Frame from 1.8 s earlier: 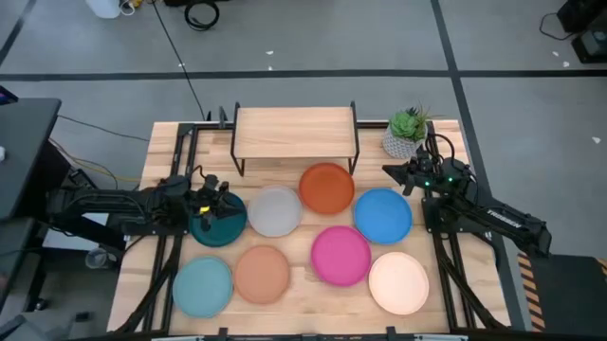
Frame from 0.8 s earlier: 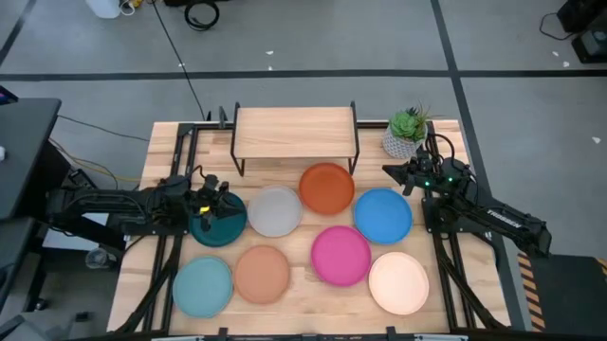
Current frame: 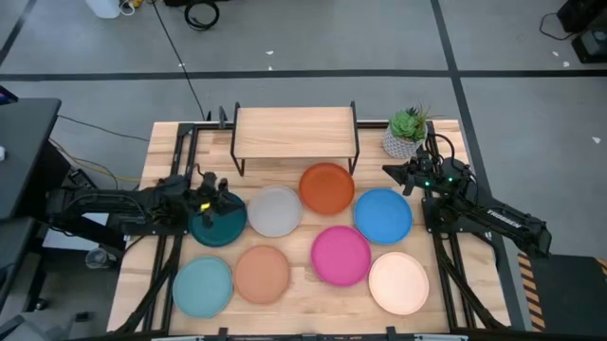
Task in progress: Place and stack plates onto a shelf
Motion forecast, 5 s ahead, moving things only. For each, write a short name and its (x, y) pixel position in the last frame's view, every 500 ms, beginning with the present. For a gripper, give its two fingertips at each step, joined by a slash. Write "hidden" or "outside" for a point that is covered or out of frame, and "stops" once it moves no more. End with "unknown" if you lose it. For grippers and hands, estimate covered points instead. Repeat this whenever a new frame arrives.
robot's left gripper: (246, 202)/(246, 202) (241, 170)/(241, 171) (234, 160)/(234, 161) (229, 157)/(229, 157) (230, 147)/(229, 148) (233, 160)/(234, 165) (230, 151)/(232, 156) (227, 144)/(229, 149) stops
robot's right gripper: (382, 167)/(382, 166) (382, 167)/(382, 166) (382, 167)/(382, 166) (388, 157)/(388, 157) (383, 164)/(383, 164) (379, 173)/(380, 173) (385, 189)/(389, 185) (382, 194)/(387, 188) (371, 212)/(375, 204) (376, 241)/(376, 231) (379, 248)/(379, 237)

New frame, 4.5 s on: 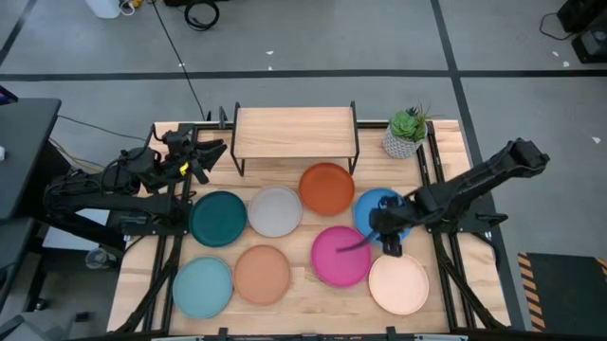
blue plate: (382, 216) (382, 215) (381, 212) (393, 188) (363, 146) (336, 132) (322, 128) stops
robot's left gripper: (224, 140)/(228, 145) (224, 140)/(228, 145) (225, 140)/(228, 145) (225, 140)/(228, 145) (228, 143)/(230, 147) (224, 146)/(228, 151) (223, 149)/(227, 155) (227, 175)/(232, 181) (236, 215)/(239, 223) (257, 230)/(258, 239) (238, 232)/(243, 239)
robot's right gripper: (376, 241)/(376, 231) (379, 248)/(379, 237) (379, 240)/(380, 237) (393, 220)/(393, 219) (369, 173)/(369, 172) (329, 149)/(328, 148) (333, 154)/(333, 151) (341, 152)/(343, 142) (357, 146)/(361, 136) (355, 152)/(359, 142) (355, 154)/(359, 144)

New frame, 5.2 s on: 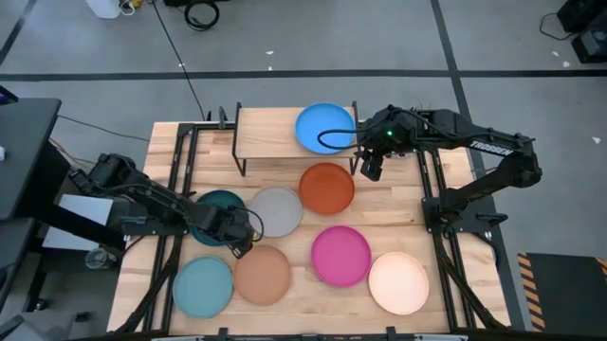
dark teal plate: (217, 218) (219, 212) (222, 219) (263, 161) (310, 132) (333, 125) (329, 126) stops
robot's left gripper: (232, 231)/(238, 237) (230, 234)/(233, 237) (233, 238)/(233, 239) (268, 178)/(268, 178) (309, 158)/(309, 158) (324, 147)/(324, 147) (320, 146)/(320, 148) (300, 151)/(300, 161) (261, 243)/(259, 252) (238, 267)/(241, 274) (240, 255)/(246, 260)
robot's right gripper: (355, 154)/(358, 144) (354, 154)/(358, 144) (353, 153)/(357, 143) (352, 151)/(355, 140) (372, 137)/(378, 128) (382, 130)/(389, 122) (379, 133)/(387, 124) stops

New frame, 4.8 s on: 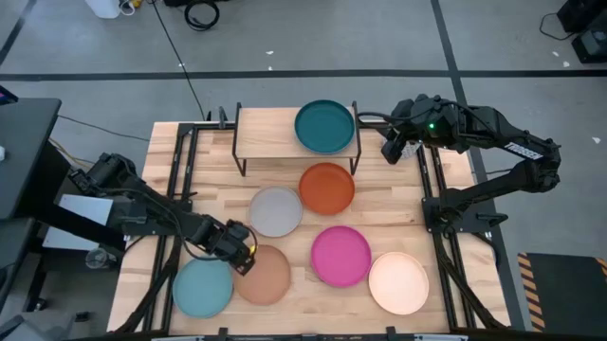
peach plate: (262, 275) (263, 276) (264, 273) (267, 239) (270, 163) (268, 149) (266, 135) stops
robot's left gripper: (238, 257)/(243, 261) (240, 255)/(246, 260) (244, 258)/(244, 258) (248, 218)/(248, 218) (248, 136)/(248, 137) (250, 112)/(250, 112) (249, 108)/(249, 108) (252, 103)/(255, 107) (267, 114)/(268, 122) (250, 208)/(247, 216) (227, 263)/(225, 271)

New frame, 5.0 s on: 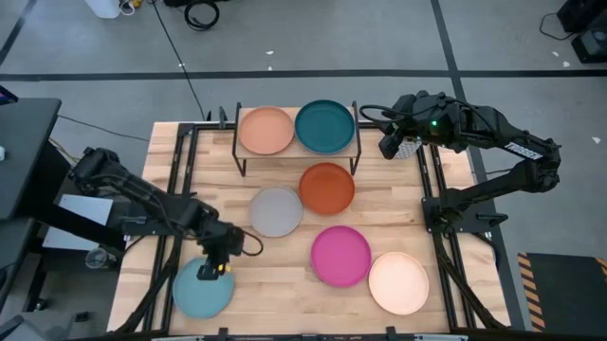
light teal plate: (202, 287) (202, 287) (204, 288) (206, 290) (218, 290) (241, 276) (258, 231) (266, 179) (263, 132) stops
robot's left gripper: (227, 263)/(225, 271) (217, 256)/(216, 263) (216, 256)/(214, 263) (214, 260)/(214, 260) (220, 264)/(220, 264) (243, 246)/(243, 246) (256, 203)/(256, 203) (254, 152)/(254, 152) (242, 112)/(242, 112) (249, 113)/(249, 113) (247, 110)/(250, 113)

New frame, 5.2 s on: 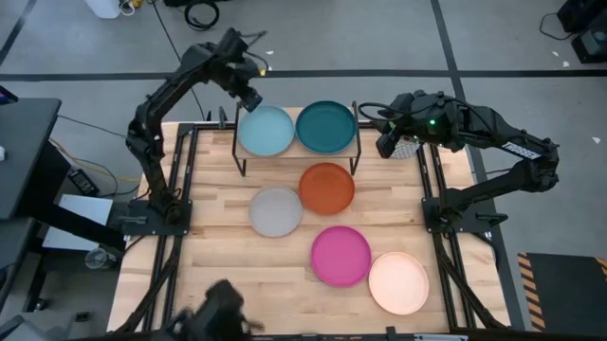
grey plate: (275, 211) (275, 211) (275, 211) (275, 211) (275, 212) (276, 212) (280, 199) (278, 159) (273, 131) (270, 121) (269, 126)
robot's left gripper: (255, 100)/(260, 105) (284, 167)/(282, 176) (276, 216)/(276, 224) (270, 234)/(269, 242) (267, 240)/(267, 242) (265, 242)/(265, 242) (269, 226)/(269, 227) (270, 168)/(269, 169) (271, 145)/(270, 146) (266, 141)/(266, 142) (263, 151)/(263, 151)
robot's right gripper: (370, 122)/(378, 113) (346, 161)/(350, 151) (339, 180)/(340, 169) (337, 179)/(340, 169) (337, 179)/(339, 169) (336, 179)/(339, 169) (338, 173)/(341, 163) (343, 164)/(347, 153) stops

